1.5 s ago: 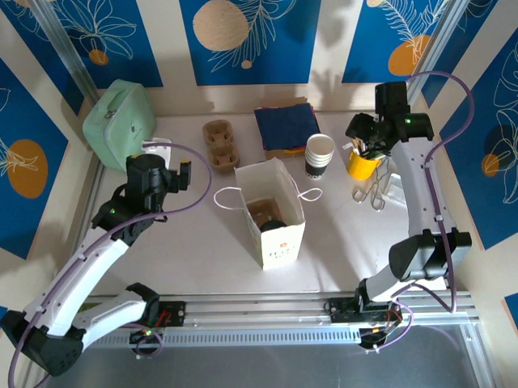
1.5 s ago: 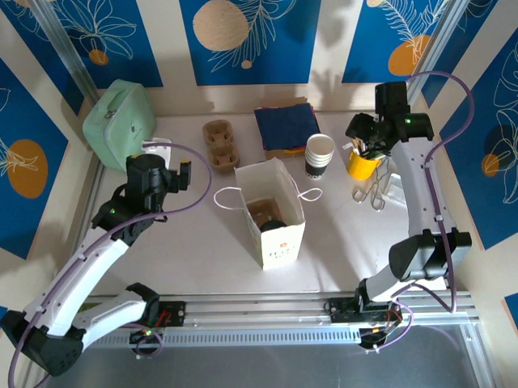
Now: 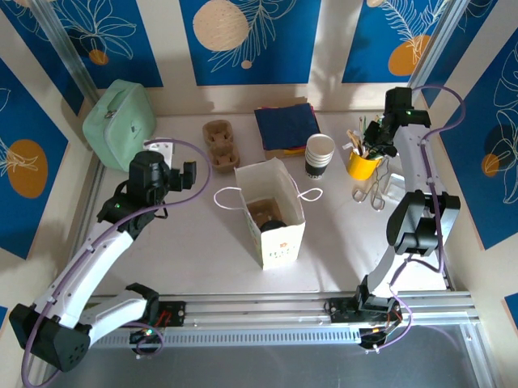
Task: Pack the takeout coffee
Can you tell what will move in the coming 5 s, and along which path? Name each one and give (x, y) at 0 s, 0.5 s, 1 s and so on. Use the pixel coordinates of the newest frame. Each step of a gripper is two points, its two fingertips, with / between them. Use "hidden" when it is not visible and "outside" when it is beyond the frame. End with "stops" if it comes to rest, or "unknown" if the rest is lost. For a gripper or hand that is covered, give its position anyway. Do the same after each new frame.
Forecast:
brown paper-wrapped straw: (369, 152) (369, 152) (369, 152) (369, 151) (371, 145) (373, 140) (369, 133) (337, 133) (305, 159) (288, 181) (268, 186)
robot's right gripper: (380, 145)/(385, 148) (384, 143)/(386, 143) (383, 144)/(386, 145) (384, 145)/(384, 145) (389, 135)/(389, 135) (402, 129)/(402, 129) (405, 111)/(405, 111) (366, 110)/(366, 110) (330, 145)/(330, 145) (316, 162)/(316, 162) (286, 164)/(286, 164)

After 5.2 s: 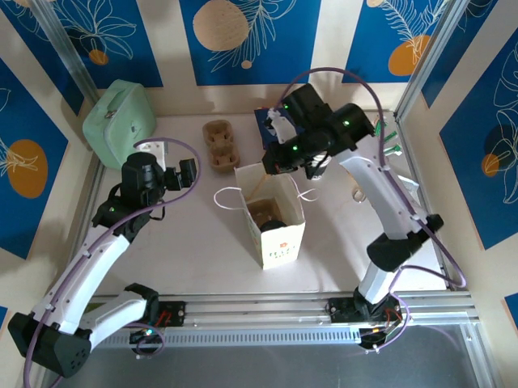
brown paper-wrapped straw: (259, 186) (258, 202) (259, 215) (267, 217) stops
robot's right gripper: (273, 163)/(273, 163) (256, 166)/(259, 165) (260, 144)/(273, 139) (303, 96)/(319, 96) (301, 106)/(315, 107) (287, 114)/(303, 115) (286, 120)/(303, 120) (287, 124)/(304, 123) (289, 128)/(302, 128) (293, 128)/(298, 128) (296, 117)/(297, 117)

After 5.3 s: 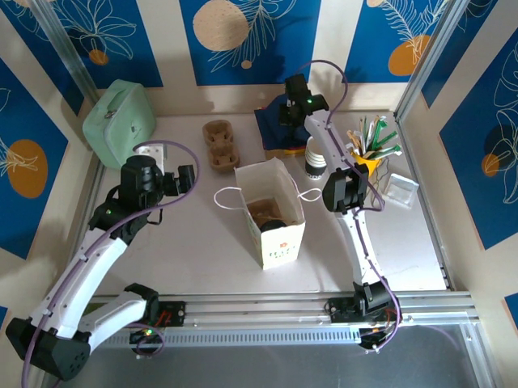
navy blue napkin: (288, 116) (285, 88) (270, 101) (260, 170) (258, 179) (259, 188) (263, 199) (266, 204) (270, 211) stops
robot's right gripper: (297, 114)/(297, 114) (303, 84)/(303, 84) (296, 88)/(296, 88) (283, 155)/(283, 155) (275, 170)/(276, 170) (280, 177)/(281, 177) (282, 188)/(282, 188) (283, 197)/(284, 197) (272, 187)/(281, 186) (269, 173)/(281, 171) (269, 151)/(288, 147)

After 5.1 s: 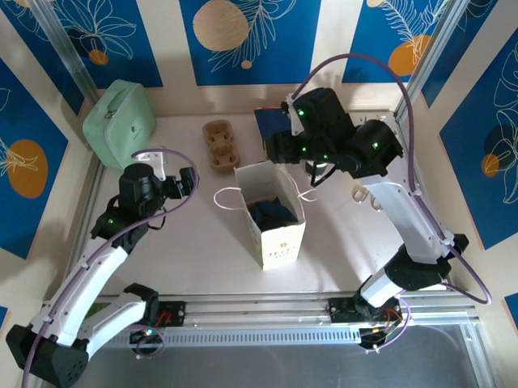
navy blue napkin: (285, 128) (285, 128) (285, 128) (285, 128) (285, 128) (285, 128) (285, 128) (284, 128) (283, 128) (283, 115) (280, 95)
robot's right gripper: (281, 137)/(301, 134) (308, 98)/(328, 99) (289, 92)/(308, 91) (285, 99)/(302, 98) (281, 114)/(297, 114) (284, 121)/(301, 120) (286, 128)/(304, 127) (289, 132)/(302, 131) (292, 132)/(296, 132) (294, 118)/(295, 118) (295, 100)/(295, 100)

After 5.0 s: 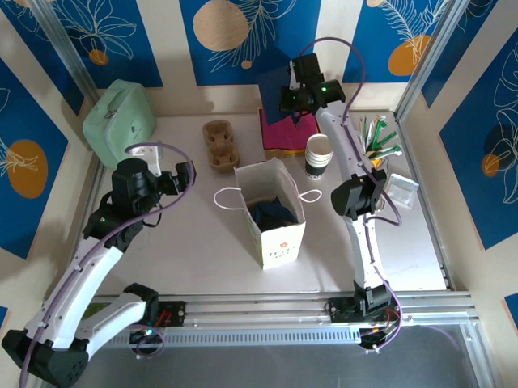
navy blue napkin: (280, 94) (278, 85) (264, 118) (249, 175) (253, 189) (254, 192) (257, 199) (264, 201) (266, 201) stops
robot's left gripper: (154, 165)/(185, 162) (170, 155)/(199, 156) (187, 161)/(210, 163) (184, 175)/(207, 178) (179, 189)/(203, 191) (181, 191)/(204, 193) (186, 189)/(208, 191) (187, 188)/(209, 190) (188, 190)/(209, 191) (187, 190)/(209, 191) (182, 188)/(206, 188)
robot's right gripper: (295, 98)/(295, 98) (298, 78)/(298, 78) (287, 110)/(287, 110) (275, 172)/(275, 172) (272, 182)/(272, 182) (269, 184)/(270, 184) (272, 194)/(272, 194) (275, 201)/(275, 201) (278, 208)/(279, 207) (269, 193)/(282, 190) (270, 176)/(286, 172)

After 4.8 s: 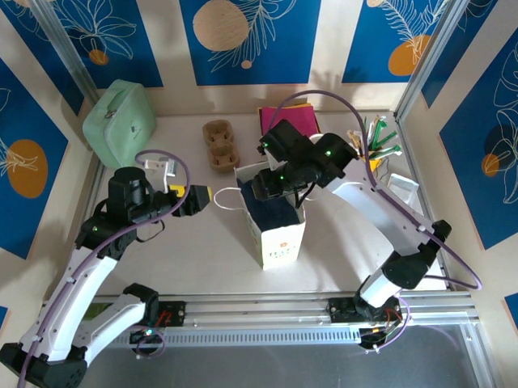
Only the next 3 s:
robot's left gripper: (184, 188)/(207, 189) (167, 183)/(195, 182) (130, 191)/(163, 184) (128, 197)/(160, 189) (140, 196)/(169, 192) (147, 184)/(176, 182) (148, 185)/(176, 183)
robot's right gripper: (267, 181)/(283, 178) (296, 161)/(319, 158) (362, 169)/(397, 180) (374, 188)/(401, 205) (340, 188)/(368, 194) (341, 180)/(368, 184) (341, 178)/(368, 182)

